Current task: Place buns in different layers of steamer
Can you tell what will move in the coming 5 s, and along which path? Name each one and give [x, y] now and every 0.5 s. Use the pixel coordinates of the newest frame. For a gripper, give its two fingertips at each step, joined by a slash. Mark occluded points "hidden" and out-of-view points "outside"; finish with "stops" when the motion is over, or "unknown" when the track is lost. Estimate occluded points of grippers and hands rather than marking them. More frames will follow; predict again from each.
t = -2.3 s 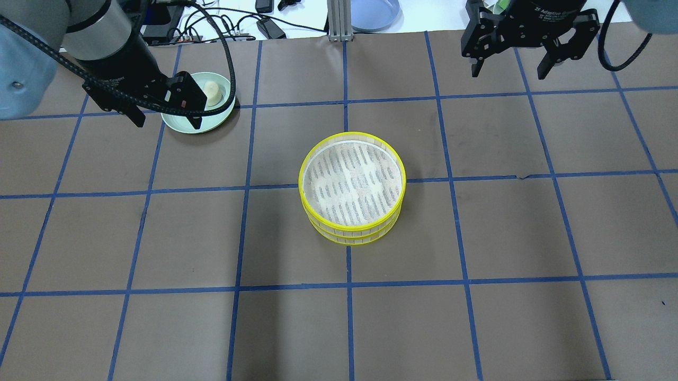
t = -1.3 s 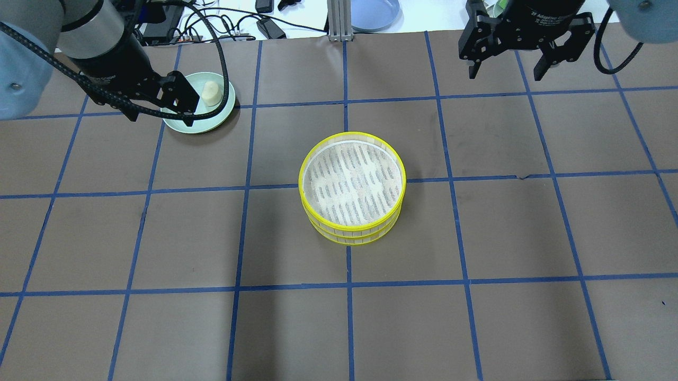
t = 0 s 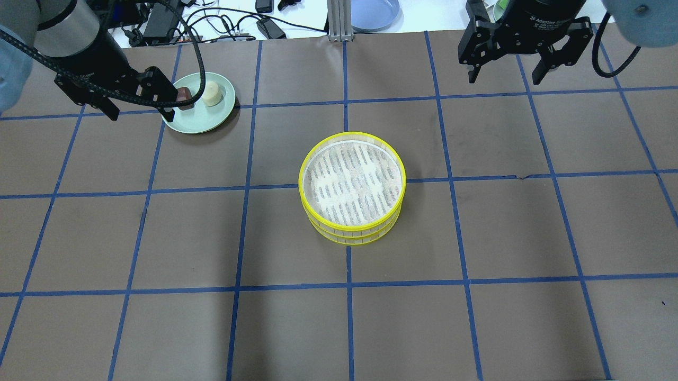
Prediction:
yellow-rimmed steamer tray: [352, 183] [352, 183] [352, 183] [352, 183] [353, 184] [359, 182] [383, 163] [412, 152] [448, 152] [483, 152] [486, 152]
robot's left gripper: [121, 117]/[171, 118] [121, 118]/[171, 119] [142, 102]/[187, 104] [163, 81]/[201, 84] [170, 83]/[202, 89] [179, 85]/[207, 90] [188, 93]/[215, 98] [192, 85]/[220, 90] [201, 88]/[229, 94] [202, 89]/[229, 94] [204, 94]/[226, 98]
robot's right gripper: [473, 78]/[531, 80] [473, 81]/[531, 83] [458, 92]/[514, 94] [400, 157]/[440, 157] [392, 179]/[424, 178] [405, 179]/[409, 178] [423, 154]/[427, 154] [501, 140]/[505, 139] [540, 137]/[544, 136] stops

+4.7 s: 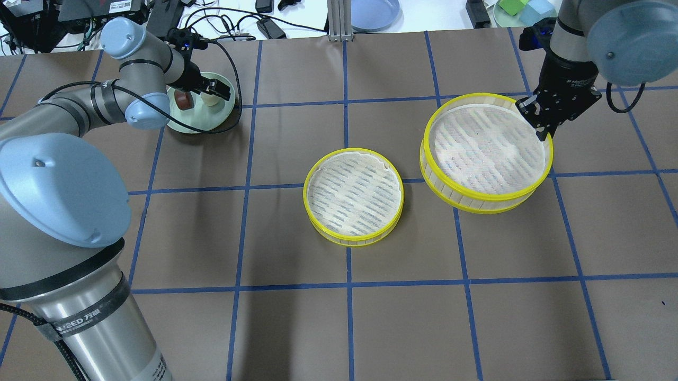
yellow-rimmed steamer tray: [486, 152] [486, 153] [485, 153] [485, 154] [485, 155] [482, 155] [476, 156] [470, 157] [464, 158] [426, 162] [376, 169]
white bun: [212, 97] [211, 93] [210, 84] [230, 73] [275, 93] [326, 135] [362, 169] [366, 184] [371, 200] [372, 203] hidden
robot's left gripper: [202, 91]/[229, 97] [209, 95]/[223, 98] [210, 87]/[213, 88] [228, 72]/[231, 72] [275, 95]/[278, 94] [328, 138]/[331, 137] [352, 182]/[360, 180] [329, 205]/[363, 193] [310, 199]/[349, 187] [266, 158]/[305, 146] [197, 128]/[235, 120]
robot's right gripper: [542, 137]/[546, 137] [541, 138]/[545, 137] [541, 138]/[545, 137] [540, 139]/[544, 138] [540, 139]/[544, 138] [540, 140]/[544, 139] [531, 143]/[535, 142] [530, 144]/[534, 143] [523, 145]/[528, 144] [481, 154]/[485, 153] [430, 164]/[434, 164]

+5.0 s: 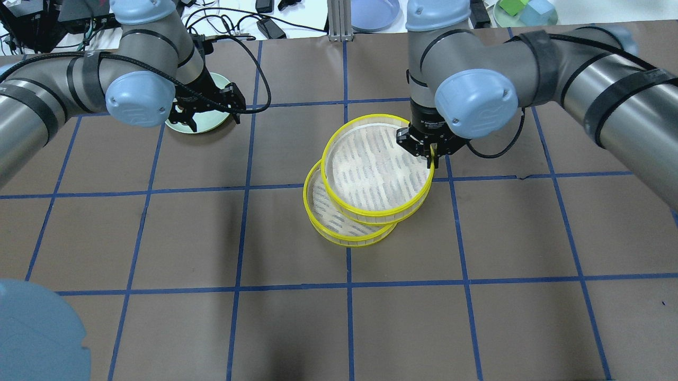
yellow-rimmed steamer tray: [377, 168] [356, 176] [350, 182] [353, 187] [354, 185] [355, 180] [356, 183] [357, 185] stops
robot's left gripper: [200, 129]/[239, 122] [167, 108]/[204, 102] [158, 101]/[192, 95] [167, 100]/[198, 93] [177, 106]/[204, 100] [186, 104]/[195, 102] [186, 94]/[192, 92] [207, 83]/[212, 81] [225, 78]/[230, 77] stops
robot's right gripper: [433, 164]/[437, 164] [405, 174]/[409, 174] [401, 179]/[405, 179] [405, 181]/[409, 181] [406, 177]/[409, 176] stops

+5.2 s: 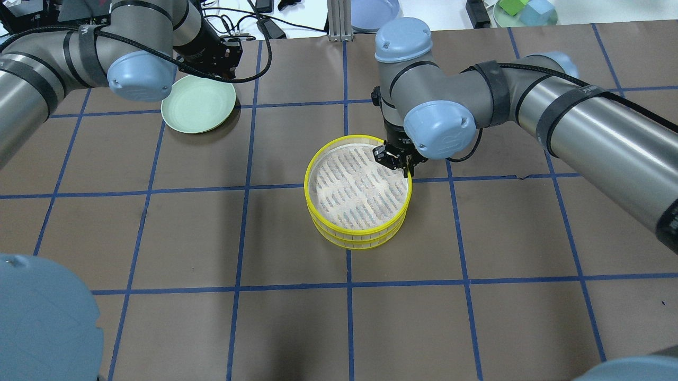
brown bun: hidden hidden hidden hidden hidden [343, 154] [350, 170] [358, 182] stops
robot's left gripper: [229, 79]/[235, 77] [225, 78]/[231, 76] [238, 76]/[243, 74] [292, 97]/[298, 95] [334, 143]/[339, 140] [351, 172]/[356, 169] [335, 176]/[370, 154] [308, 147]/[346, 124] [228, 119]/[271, 107] [174, 113]/[223, 102] [132, 118]/[187, 111]
robot's right gripper: [407, 174]/[411, 173] [400, 166]/[421, 162] [399, 119]/[449, 110] [440, 97]/[497, 88] [462, 94]/[521, 86] [463, 97]/[521, 87] [466, 97]/[524, 87] [466, 97]/[524, 88] [458, 88]/[515, 82] [451, 78]/[508, 77] [452, 79]/[509, 77]

